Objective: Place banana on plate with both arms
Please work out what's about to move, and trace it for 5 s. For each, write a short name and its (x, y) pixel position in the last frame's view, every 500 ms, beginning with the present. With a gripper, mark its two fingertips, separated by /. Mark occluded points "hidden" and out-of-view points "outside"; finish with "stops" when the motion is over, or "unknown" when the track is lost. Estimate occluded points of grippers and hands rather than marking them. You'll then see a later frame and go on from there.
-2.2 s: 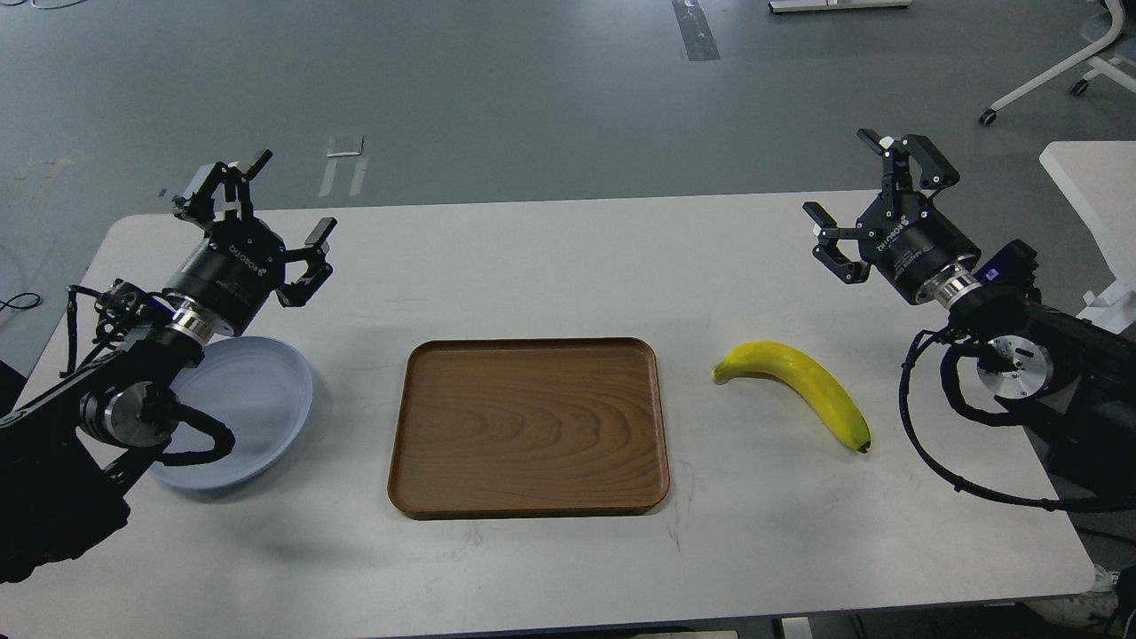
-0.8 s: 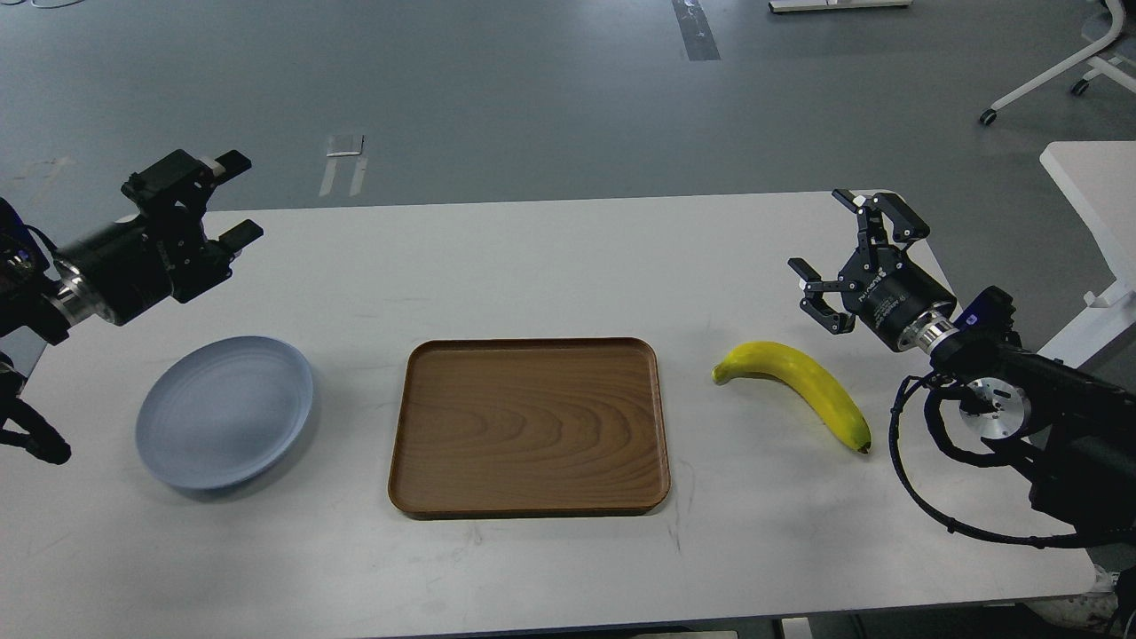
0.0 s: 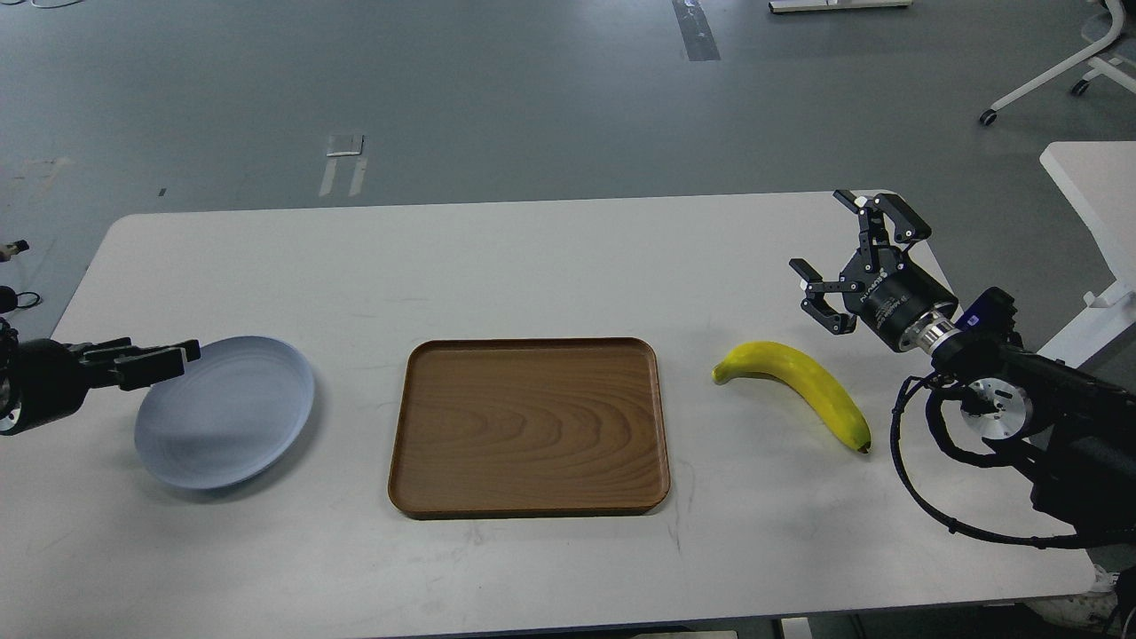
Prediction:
light blue plate: (225, 412) (225, 412) (225, 412) (225, 412) (226, 411) (227, 411) (229, 403) (273, 338) (404, 302) (536, 375) (562, 407)
robot's left gripper: (205, 349)/(144, 347) (174, 372)/(110, 373) (170, 391)/(105, 396) (199, 387)/(138, 396) (193, 390)/(138, 398) (172, 410)/(162, 411) (162, 406)/(162, 406) (178, 330)/(178, 330) (352, 266)/(352, 266) (495, 332)/(495, 332) (515, 361)/(515, 361)
robot's right gripper: (845, 197)/(801, 260) (844, 187)/(799, 250) (850, 192)/(805, 255) (860, 189)/(814, 252) (860, 186)/(814, 249) (868, 187)/(822, 250) (866, 188)/(820, 252) (873, 186)/(826, 250) (888, 183)/(841, 247) (950, 201)/(901, 265) (965, 206)/(916, 270)

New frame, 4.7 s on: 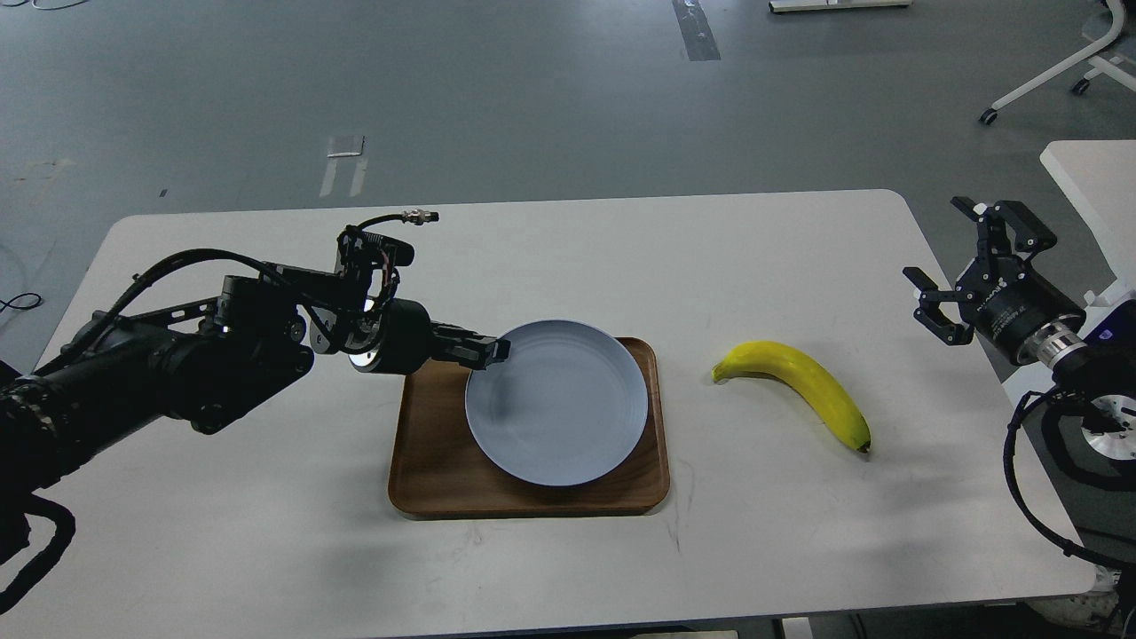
yellow banana: (799, 385) (799, 385) (799, 385) (799, 385) (799, 385) (799, 385) (799, 385) (799, 385) (743, 360) (665, 325) (606, 364)
robot's left gripper: (510, 355)/(510, 355) (522, 364)/(514, 362) (538, 322)/(491, 318) (327, 37)/(346, 110) outside/(223, 70) (167, 3)/(245, 78) (195, 8)/(269, 81) (194, 6)/(269, 80) (188, 4)/(263, 79) stops
robot's right gripper: (965, 205)/(916, 269) (964, 206)/(915, 269) (961, 206)/(913, 270) (940, 207)/(893, 270) (882, 247)/(894, 301) (855, 357)/(910, 349) (821, 397)/(872, 376) (824, 407)/(846, 396) (831, 384)/(831, 384) (724, 319)/(724, 319) (639, 380)/(639, 380)

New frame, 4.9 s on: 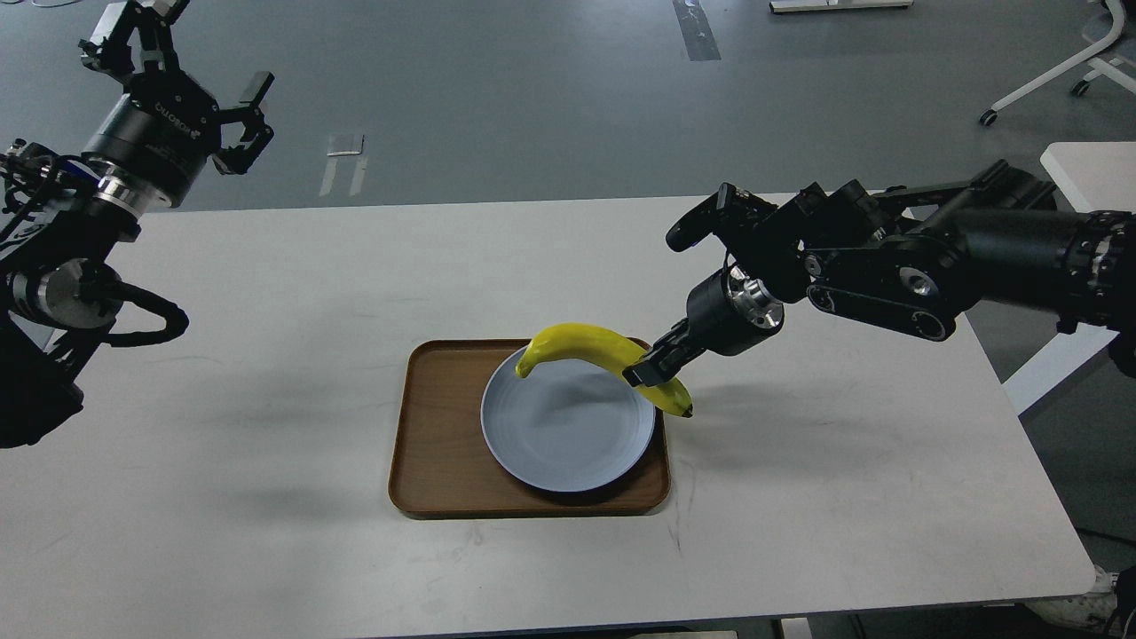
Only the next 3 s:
yellow banana: (609, 360) (593, 383) (569, 389) (563, 405) stops
robot's left gripper: outside/(258, 71) (191, 0)/(267, 75) outside/(267, 73) outside/(263, 72) outside/(254, 74) (194, 1)/(272, 76) (201, 49)/(282, 117)
robot's right gripper: (642, 372)/(642, 372) (625, 396)/(625, 396) (596, 408)/(607, 397) (572, 408)/(618, 375) (648, 161)/(685, 198) (874, 76)/(826, 150) (847, 120)/(794, 190)

